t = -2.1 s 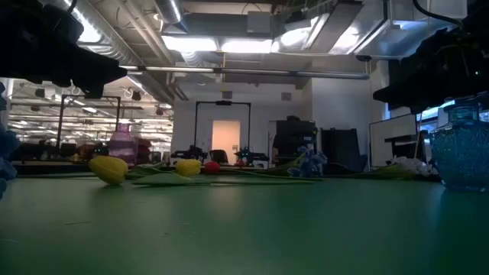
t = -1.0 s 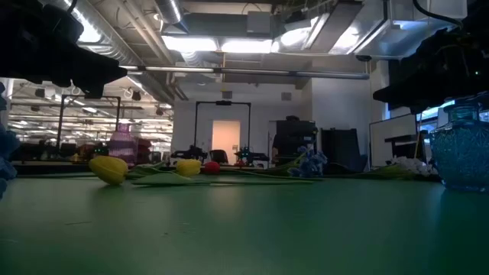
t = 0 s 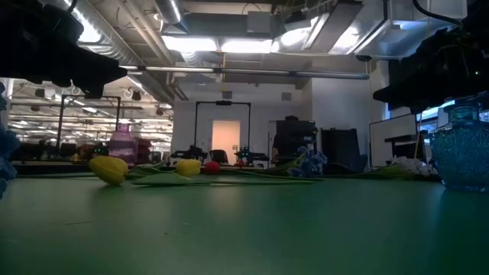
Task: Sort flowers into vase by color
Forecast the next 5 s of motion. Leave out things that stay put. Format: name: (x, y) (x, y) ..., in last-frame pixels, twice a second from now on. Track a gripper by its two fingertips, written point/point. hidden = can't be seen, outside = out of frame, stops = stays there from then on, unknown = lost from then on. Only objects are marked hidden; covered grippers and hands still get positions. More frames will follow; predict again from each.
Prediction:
white flower bunch: (391, 170) (391, 170) (391, 170) (391, 170) (391, 170) (383, 167) (374, 164) (364, 161) (362, 167) (362, 168) (383, 122)
robot's right gripper: (377, 94)/(376, 95) (375, 83)/(375, 84) (363, 68)/(363, 70) (345, 80)/(361, 85) (358, 139)/(385, 145) (355, 168)/(382, 172) (361, 176)/(374, 174) (374, 159)/(375, 158) (362, 177)/(371, 169) (371, 174)/(380, 164) (362, 171)/(363, 170)

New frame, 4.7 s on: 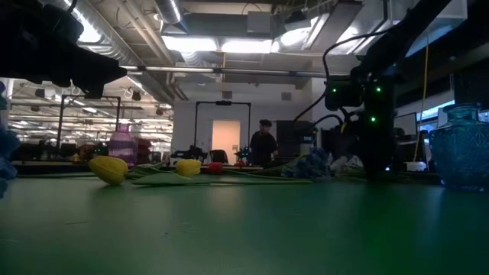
white flower bunch: (362, 168) (396, 92) (430, 15) (450, 32) (449, 32) (448, 32) (445, 36) (437, 43) (428, 46) (423, 48) (419, 50)
robot's right gripper: (368, 182)/(377, 175) (348, 122)/(350, 122) outside outside outside outside (435, 4)/(433, 5) (468, 34)/(453, 51) outside outside outside

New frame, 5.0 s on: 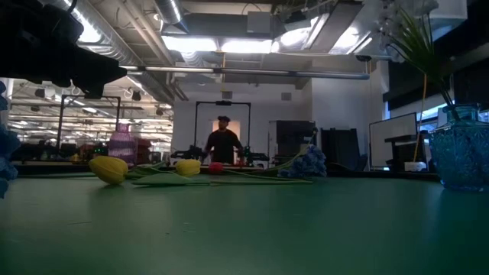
white flower bunch: hidden hidden hidden hidden hidden hidden (462, 167) (464, 174) (466, 182) (470, 181) hidden

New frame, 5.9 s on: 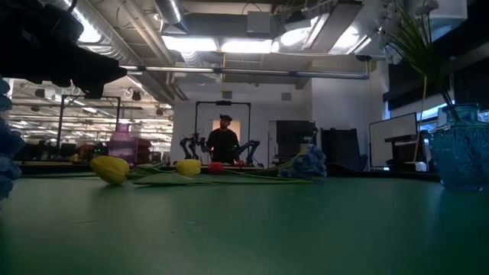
white flower bunch: hidden hidden (448, 26) (443, 33) (443, 43) (448, 50) (452, 52) stops
robot's left gripper: (125, 72)/(117, 65) (125, 72)/(117, 65) (125, 72)/(117, 65) (125, 72)/(117, 65) (125, 72)/(117, 65) (125, 72)/(117, 65) (125, 72)/(117, 65) (125, 72)/(117, 65) (127, 61)/(119, 53) outside outside
robot's right gripper: outside outside outside (432, 1)/(432, 1) (449, 31)/(448, 32) outside outside outside outside outside outside

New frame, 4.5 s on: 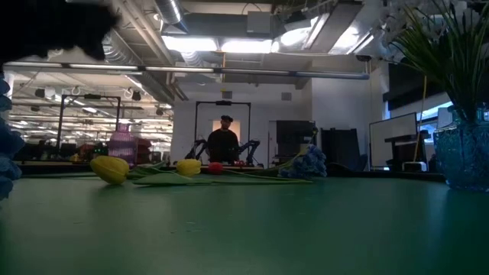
red tulip: (231, 170) (231, 170) (231, 170) (231, 170) (231, 170) (231, 170) (231, 170) (229, 164) (226, 156) (228, 143) (278, 124)
robot's left gripper: (119, 11)/(110, 2) outside outside (216, 84)/(224, 78) (214, 146)/(222, 141) (236, 135)/(241, 136) (230, 159)/(230, 162) (229, 171)/(229, 174) (223, 162)/(223, 163) (236, 144)/(236, 144) (274, 134)/(274, 134)

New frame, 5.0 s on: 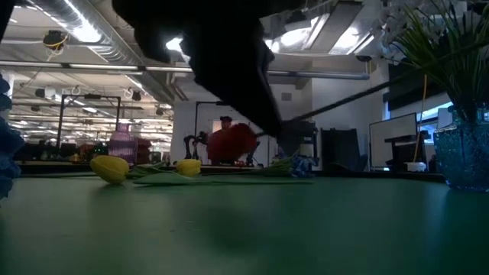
red tulip: (281, 122) (309, 192) (310, 193) (312, 193) (311, 193) (310, 86) hidden hidden (461, 31) (462, 39) (463, 50)
robot's left gripper: (280, 135)/(279, 136) (200, 149)/(183, 156) (95, 103)/(48, 96) (109, 86)/(64, 73) (170, 100)/(149, 97) (162, 59)/(144, 54) outside outside outside (269, 23)/(276, 20) (295, 0)/outside
robot's right gripper: outside outside (306, 150)/(311, 153) (292, 209)/(302, 203) (308, 213)/(313, 204) (290, 198)/(290, 197) outside outside outside outside outside

